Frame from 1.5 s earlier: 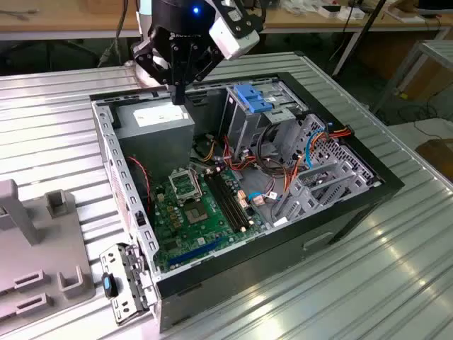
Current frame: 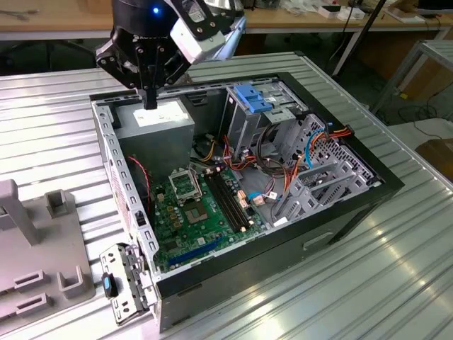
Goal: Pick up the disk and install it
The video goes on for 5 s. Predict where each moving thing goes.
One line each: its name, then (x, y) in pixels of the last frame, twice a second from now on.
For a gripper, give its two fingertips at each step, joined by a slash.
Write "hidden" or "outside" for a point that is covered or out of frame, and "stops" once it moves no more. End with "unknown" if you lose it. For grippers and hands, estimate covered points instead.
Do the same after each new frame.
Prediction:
gripper: (155, 107)/(154, 107) (138, 109)/(138, 109) (113, 113)/(112, 113) (100, 115)/(99, 115) (88, 115)/(88, 115) (66, 115)/(66, 115) (43, 118)/(43, 118) (25, 121)/(24, 121) (7, 124)/(7, 124) outside outside

